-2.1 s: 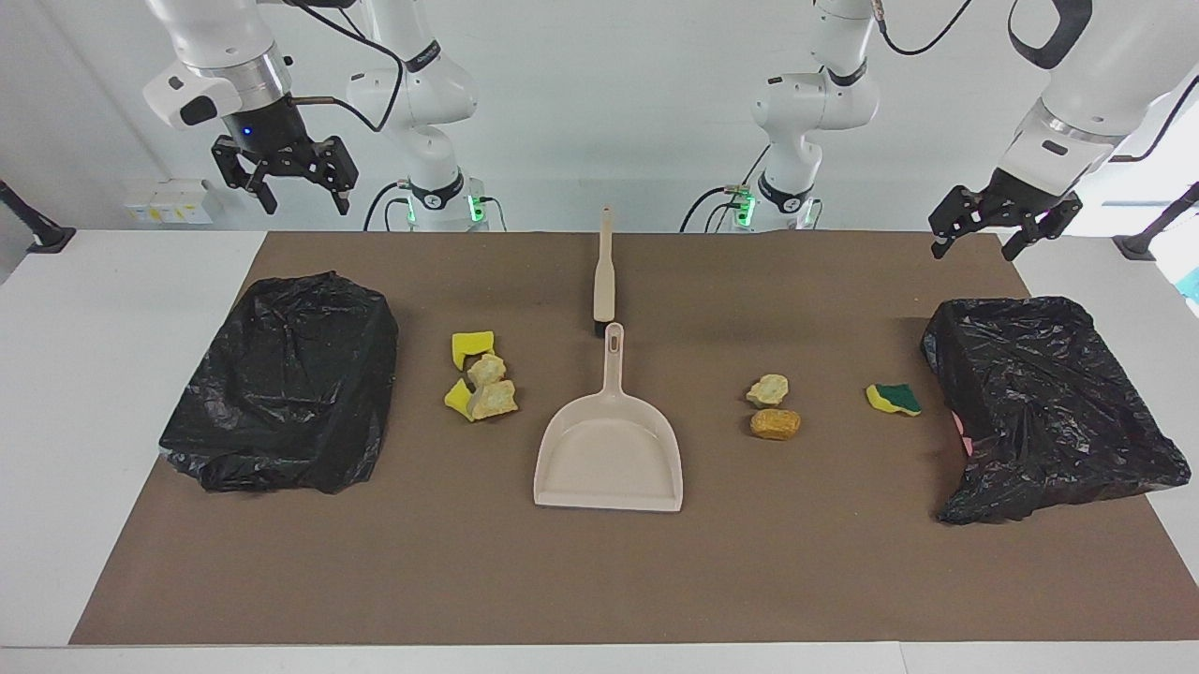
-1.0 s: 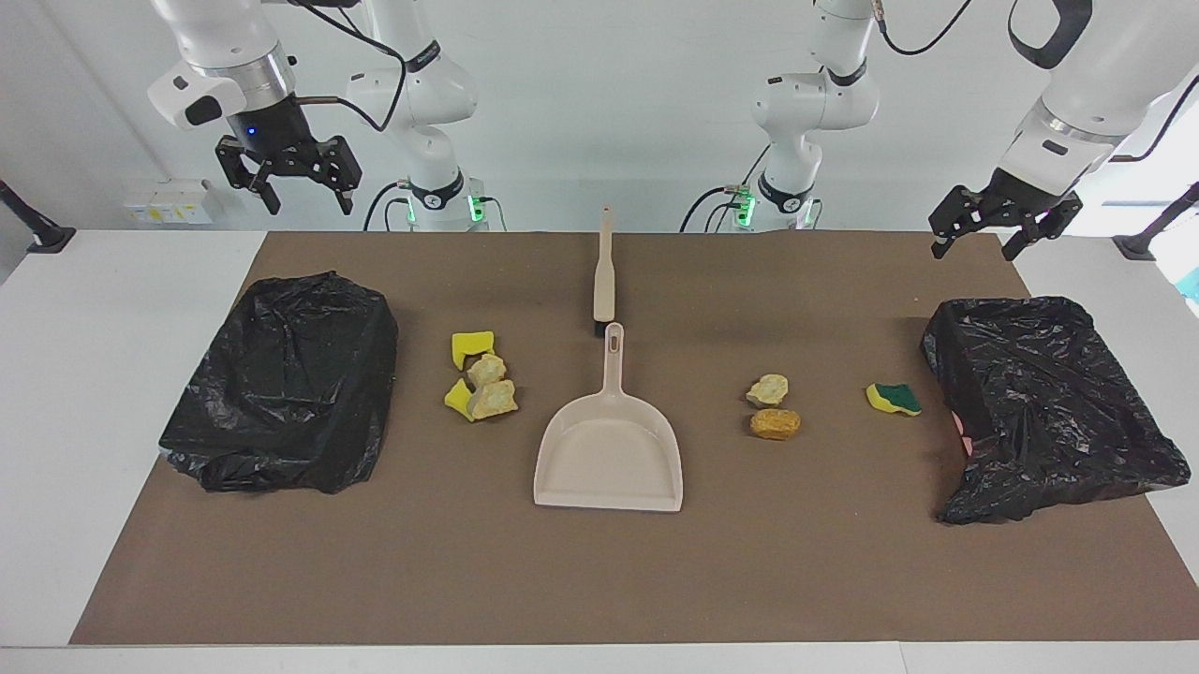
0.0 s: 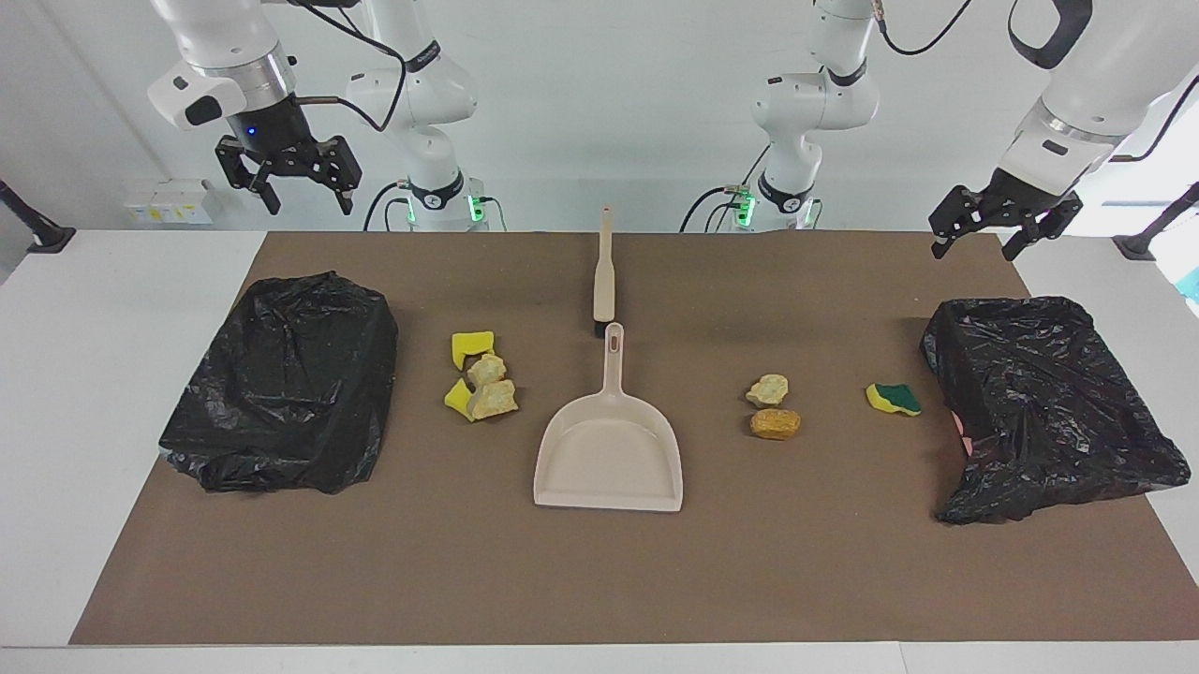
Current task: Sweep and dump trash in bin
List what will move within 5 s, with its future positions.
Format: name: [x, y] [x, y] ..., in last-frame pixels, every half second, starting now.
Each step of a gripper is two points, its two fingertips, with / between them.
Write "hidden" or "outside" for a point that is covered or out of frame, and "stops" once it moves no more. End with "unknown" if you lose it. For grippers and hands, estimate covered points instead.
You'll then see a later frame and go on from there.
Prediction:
beige hand brush: [603, 279] [603, 279] [603, 279] [603, 279] [603, 279] [603, 279] [603, 279] [617, 284] [660, 299] [738, 324] [865, 359]
robot's left gripper: [940, 252]/[1007, 253] [904, 249]/[972, 254] [766, 230]/[829, 237] [666, 227]/[721, 232] [599, 243]/[646, 248] [578, 234]/[621, 240] [582, 241]/[618, 244] [603, 251]/[615, 252] [651, 261]/[664, 259] [732, 294]/[745, 290] [831, 319]/[843, 312]
robot's right gripper: [278, 210]/[345, 210] [278, 210]/[345, 210] [278, 210]/[345, 210] [278, 210]/[345, 210] [278, 210]/[345, 210] [278, 210]/[345, 210] [278, 210]/[345, 210] [277, 210]/[343, 211] [284, 210]/[351, 210] [298, 211]/[365, 209] [379, 251]/[443, 243]

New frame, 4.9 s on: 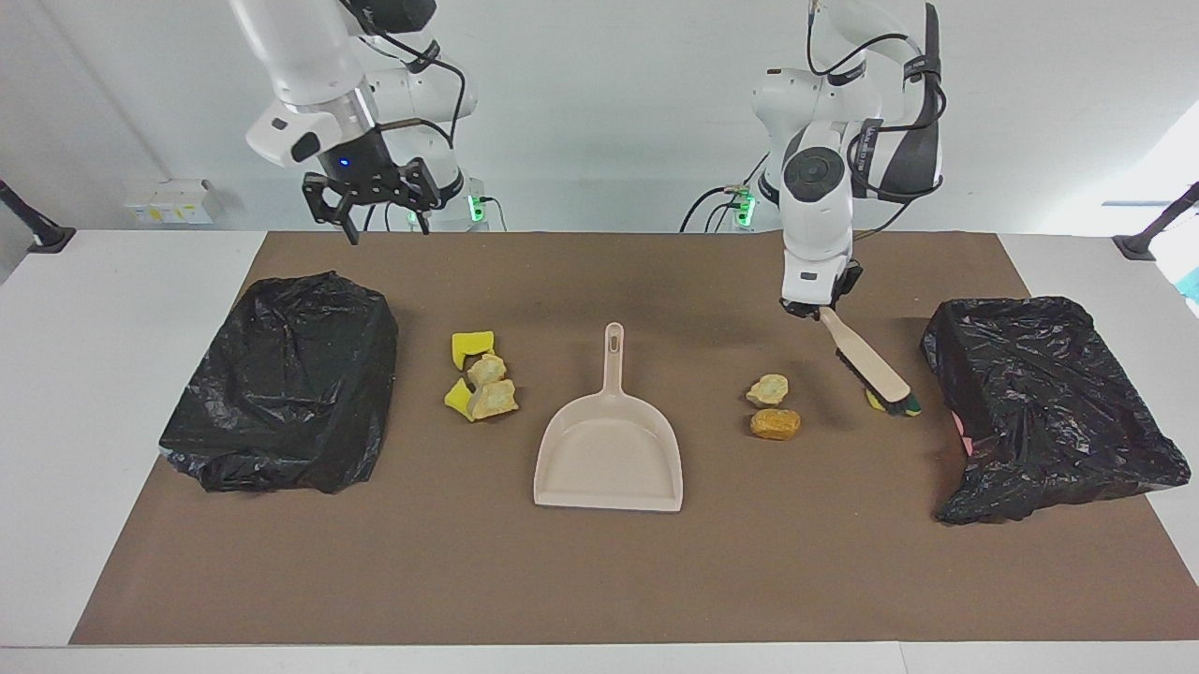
beige dustpan: [609, 444] [609, 444] [609, 444] [609, 444] [598, 444] [581, 445] [607, 389] [617, 365] [638, 367] stops
beige hand brush: [864, 359] [894, 363] [897, 369] [827, 372] [818, 377] [848, 386] [836, 385] [777, 371] [833, 388] [813, 398] [769, 398]
green and yellow sponge piece: [894, 399] [894, 399] [866, 398] [800, 394] [789, 395] [817, 402] [808, 400] [748, 389] [763, 391] [758, 389] [741, 383]
pale bread chunk: [768, 389] [768, 389] [768, 389] [754, 388] [743, 384] [747, 382] [747, 382] [721, 373] stops
golden brown bread roll: [776, 423] [776, 423] [776, 423] [773, 423] [770, 423] [770, 423] [769, 423] [744, 429] [744, 429] [741, 428] [734, 426]
robot's left gripper: [815, 317]/[828, 310] [889, 319]/[902, 312] [867, 320]/[881, 317] [793, 326]/[807, 325] [798, 332]/[812, 331] [825, 337]/[839, 337] [791, 334]/[804, 333] [767, 313]/[782, 312] [817, 334]/[831, 333] [777, 355]/[791, 356] [697, 327]/[710, 331]
robot's right gripper: [352, 237]/[417, 228] [494, 320]/[551, 316] [575, 351]/[627, 349] [585, 358]/[634, 356] [596, 363]/[615, 363] [530, 365]/[547, 358] [532, 330]/[542, 316] [543, 330]/[550, 317] [561, 338]/[567, 324] stops

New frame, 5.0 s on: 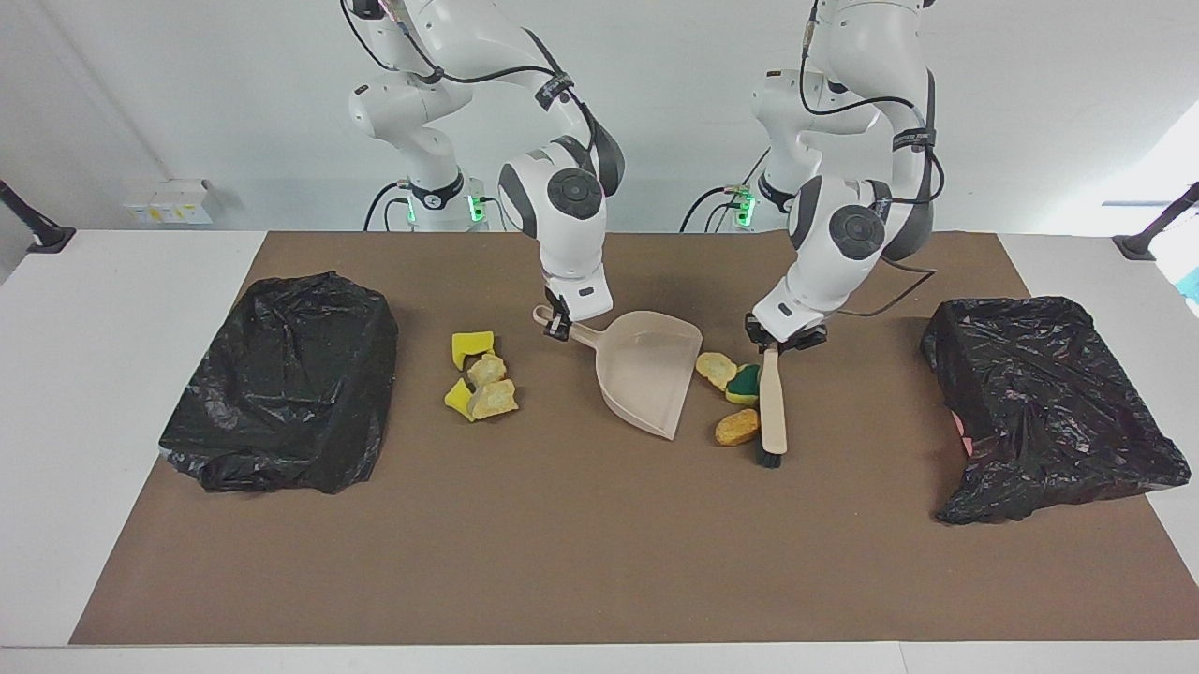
beige dustpan: [641, 367] [641, 367] [640, 367] [597, 370] [488, 347] [348, 317] [254, 299] [223, 289] [221, 280] [215, 275] [255, 264]
beige hand brush: [772, 399] [690, 361] [746, 382] [756, 385] [738, 371] [699, 339] [682, 311] stops
green and yellow sponge piece: [744, 384] [665, 352] [670, 352] [630, 357] [525, 334] [391, 304] [308, 289] [299, 288] [313, 298] stops
pale bread chunk: [716, 369] [644, 352] [646, 352] [605, 356] [500, 332] [366, 302] [280, 286] [273, 276] [294, 306] [306, 332] [307, 333]
golden brown bread roll: [736, 427] [656, 412] [655, 412] [603, 420] [481, 400] [336, 368] [248, 349] [243, 340] [309, 345] [328, 353] [328, 354]
robot's left gripper: [700, 329]/[713, 332] [691, 318]/[704, 321] [734, 335]/[747, 337] [750, 340]/[763, 341] [727, 330]/[741, 330] [671, 290]/[684, 289] [660, 268]/[672, 267] [655, 275]/[692, 270] [702, 315]/[750, 310] [797, 332]/[850, 333] [874, 294]/[932, 296]
robot's right gripper: [562, 338]/[569, 325] [562, 338]/[569, 325] [562, 338]/[569, 325] [533, 339]/[542, 326] [399, 296]/[413, 283] [228, 263]/[243, 249] [135, 236]/[152, 223] [108, 235]/[121, 220] [106, 240]/[115, 223] [94, 232]/[103, 215] [117, 183]/[134, 170]

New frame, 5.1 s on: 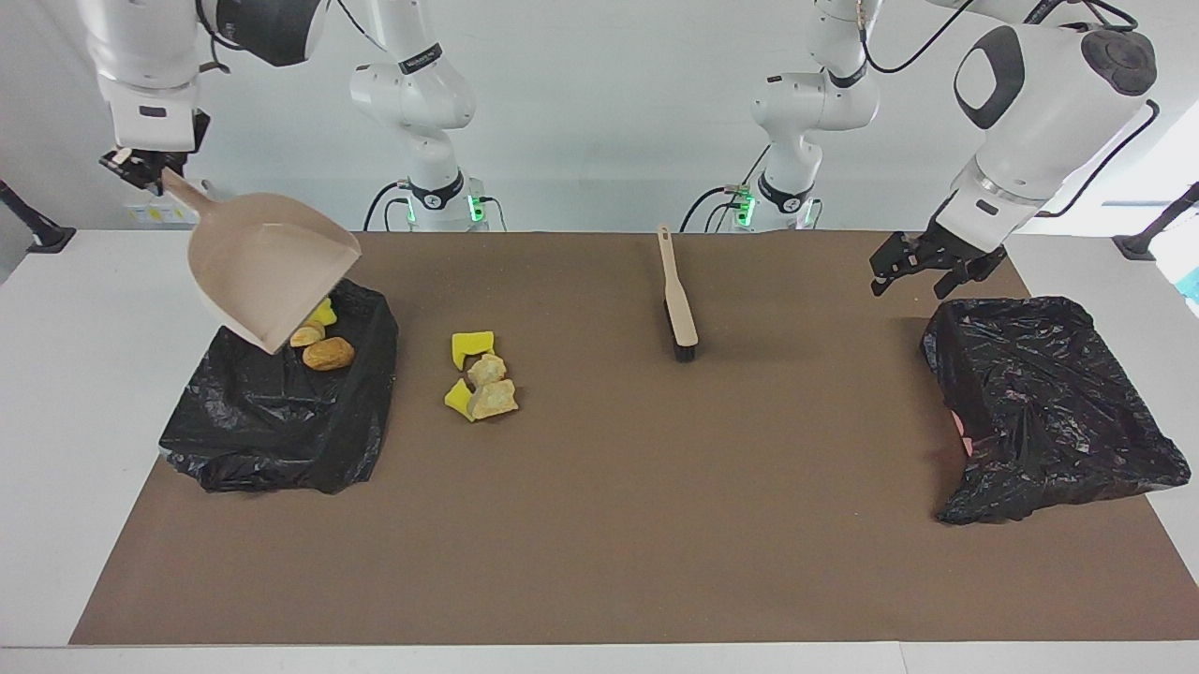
beige dustpan: [266, 260] [454, 318] [503, 347] [677, 455] [691, 461] stops
robot's left gripper: [880, 290]/[939, 291] [885, 290]/[946, 290] [883, 290]/[944, 291] [880, 291]/[940, 292] [873, 293]/[933, 294] [866, 301]/[926, 303] [850, 317]/[910, 321] [793, 352]/[851, 353] [683, 380]/[735, 373] [643, 381]/[695, 373] [645, 387]/[686, 380]
robot's right gripper: [166, 191]/[184, 179] [394, 226]/[414, 220] [535, 305]/[554, 302] [637, 368]/[654, 364] [655, 376]/[673, 373] [653, 379]/[670, 376] [639, 368]/[690, 358] [639, 274]/[689, 261] [647, 253]/[690, 239] stops

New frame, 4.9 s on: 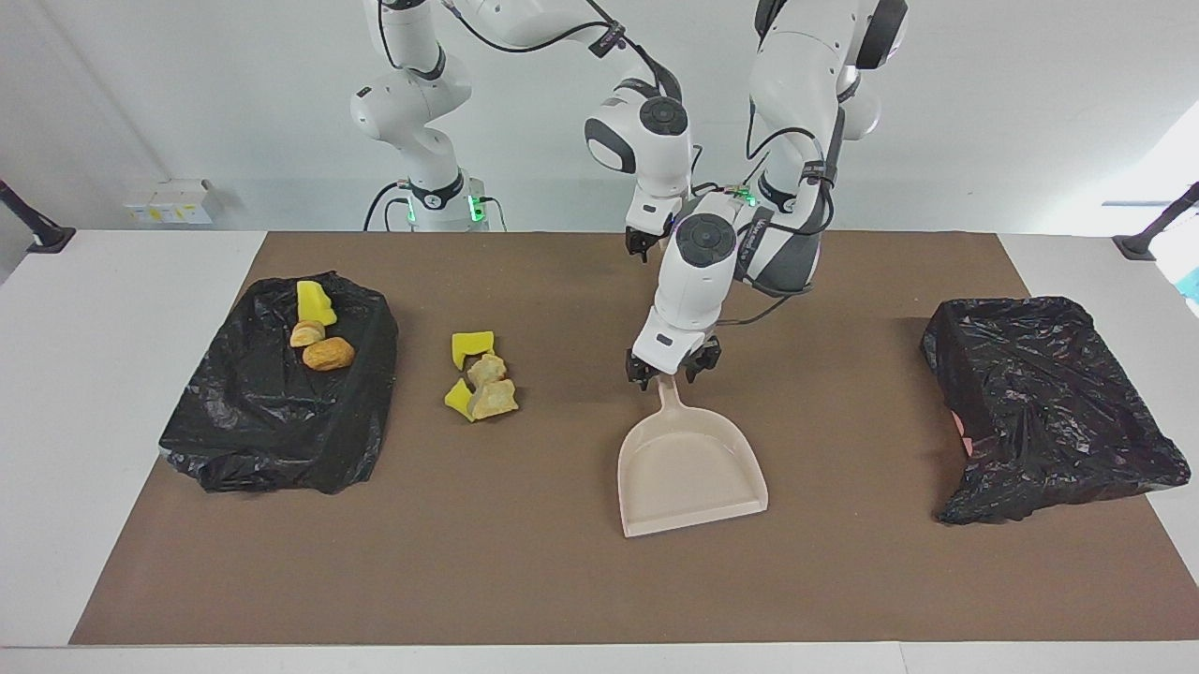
beige dustpan: [688, 462] [693, 464] [729, 473] [786, 480] [819, 488] [823, 490] [799, 479] [771, 459] [730, 439] [688, 412] [650, 386]
beige hand brush: hidden hidden [676, 300] [684, 300] [661, 288] [580, 270] [473, 292] [418, 338] [430, 342] [446, 343] [481, 343]
green and yellow sponge piece: [472, 346] [472, 346] [472, 346] [472, 346] [472, 346] [472, 346] [472, 346] [472, 346] [472, 346] [482, 347] [514, 348]
small yellow sponge piece: [459, 397] [459, 397] [459, 397] [459, 397] [459, 397] [459, 397] [459, 397] [459, 397] [459, 397] [466, 400] [491, 407]
striped croissant piece: [493, 401] [493, 401] [493, 401] [493, 401] [493, 401] [493, 401] [493, 401] [493, 401] [493, 401] [497, 403] [521, 413]
robot's left gripper: [643, 387]/[686, 379] [657, 387]/[675, 384] [682, 389]/[699, 386] [755, 391]/[773, 390] [806, 397]/[825, 399] [827, 400]/[846, 404] [840, 399]/[858, 408] [844, 397]/[857, 411] [783, 383]/[792, 398] [741, 359]/[746, 373] [714, 353]/[718, 367]
robot's right gripper: [645, 259]/[686, 246] [650, 260]/[682, 250] [652, 260]/[679, 251] [658, 259]/[669, 256] [642, 244]/[654, 241] [575, 212]/[590, 211] [460, 229]/[476, 229] [416, 282]/[431, 282] [425, 286]/[439, 286] [443, 287]/[456, 288] [502, 291]/[515, 291]

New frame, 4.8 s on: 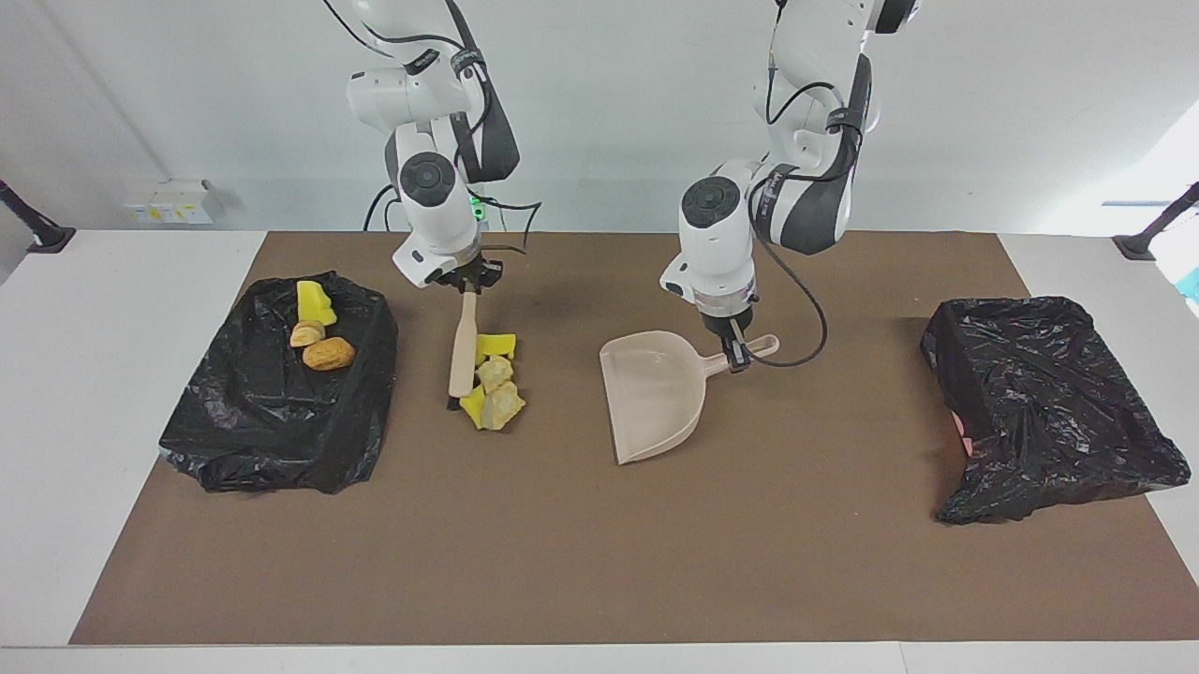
beige dustpan: [658, 389] [641, 382] [637, 367] [635, 367] [638, 372] [645, 373] [648, 375] [655, 380] [683, 391] [752, 392] [840, 385]
beige hand brush: [463, 343] [502, 343] [540, 337] [556, 329] [509, 381] [532, 396] [561, 355] [570, 305] [551, 261] [564, 257] [581, 265]
green and yellow sponge piece: [495, 348] [536, 348] [570, 344] [632, 344] [639, 344] [644, 343] [650, 347] [660, 353] [692, 362] [759, 359] [845, 352]
small yellow sponge piece: [474, 404] [512, 410] [543, 406] [543, 405] [545, 403] [562, 391] [591, 365] [618, 349] [648, 357] [710, 353] [794, 343]
pale bread chunk: [495, 373] [528, 380] [564, 376] [612, 370] [625, 375] [635, 376] [652, 375] [670, 377] [702, 387] [769, 389] [854, 385]
striped croissant piece: [502, 406] [543, 421] [558, 427] [558, 427] [560, 427] [580, 414] [607, 395] [632, 385] [664, 397] [728, 398] [812, 389]
robot's left gripper: [727, 357]/[732, 371] [710, 344]/[713, 357] [705, 338]/[709, 350] [707, 338]/[713, 350] [707, 334]/[715, 345] [711, 326]/[720, 337] [707, 330]/[716, 342] [723, 341]/[732, 353] [771, 351]/[780, 364] [878, 345]/[890, 360] [981, 348]/[992, 364]
robot's right gripper: [475, 292]/[489, 292] [526, 286]/[539, 285] [575, 275]/[588, 274] [531, 284]/[545, 282] [467, 349]/[481, 345] [523, 334]/[536, 329] [580, 296]/[592, 291] [546, 247]/[560, 245] [539, 199]/[553, 197] [559, 209]/[572, 208] [581, 221]/[594, 220]

